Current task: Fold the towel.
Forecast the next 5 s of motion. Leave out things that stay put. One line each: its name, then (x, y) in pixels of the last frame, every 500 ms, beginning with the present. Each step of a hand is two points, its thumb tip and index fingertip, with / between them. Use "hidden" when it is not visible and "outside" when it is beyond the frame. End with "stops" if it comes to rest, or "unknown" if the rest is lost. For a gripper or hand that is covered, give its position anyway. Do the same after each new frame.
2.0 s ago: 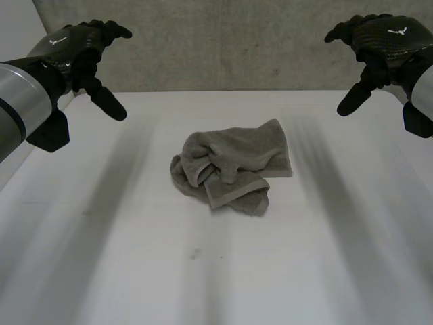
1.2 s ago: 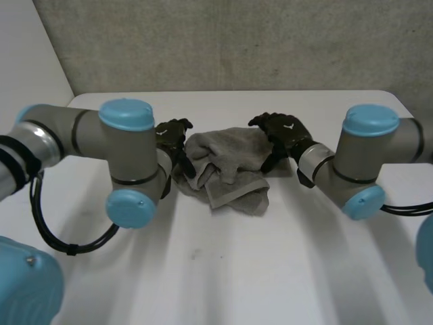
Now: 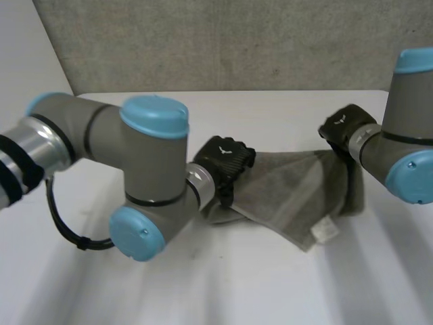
gray towel: (286, 190) (270, 192) (267, 193) (266, 188) (274, 186) (245, 107) (216, 28) (205, 151) (204, 180) stops
left black-gloved robot hand: (227, 204)/(251, 165) (173, 197)/(195, 148) (177, 202)/(197, 164) (206, 177)/(219, 159) (210, 187)/(216, 165) (174, 118)/(182, 99) (139, 49)/(148, 32) (146, 172)/(170, 134) (116, 190)/(134, 151) (114, 195)/(127, 167) (121, 201)/(131, 182)
right black-gloved robot hand: (334, 149)/(323, 137) (314, 199)/(295, 152) (256, 238)/(242, 202) (275, 188)/(258, 161) (321, 190)/(302, 167) (317, 126)/(297, 97) (313, 62)/(293, 28) (304, 188)/(286, 166) (317, 219)/(299, 198) (318, 225)/(301, 202) (317, 228)/(299, 205)

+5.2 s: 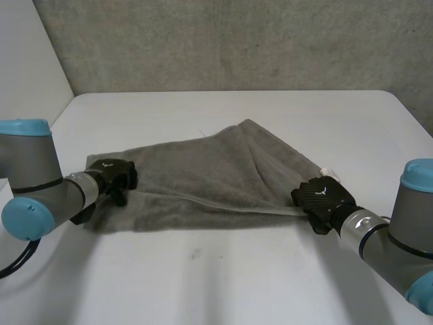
gray towel: (204, 181) (204, 183) (204, 174) (237, 165) (237, 91) (228, 98) (227, 148) (227, 156) stops
left black-gloved robot hand: (123, 203)/(133, 187) (126, 211)/(136, 195) (104, 163)/(116, 148) (83, 129)/(94, 112) (108, 15)/(118, 3) (118, 112)/(125, 104) (102, 159)/(109, 146) (88, 164)/(95, 150) (89, 167)/(96, 152) (90, 169)/(97, 154) (91, 170)/(98, 156)
right black-gloved robot hand: (317, 230)/(299, 206) (316, 232)/(298, 209) (328, 196)/(311, 173) (389, 139)/(356, 115) (359, 29)/(346, 10) (315, 130)/(294, 111) (330, 193)/(313, 166) (340, 206)/(325, 177) (329, 203)/(317, 185) (330, 197)/(321, 183) (335, 194)/(327, 182)

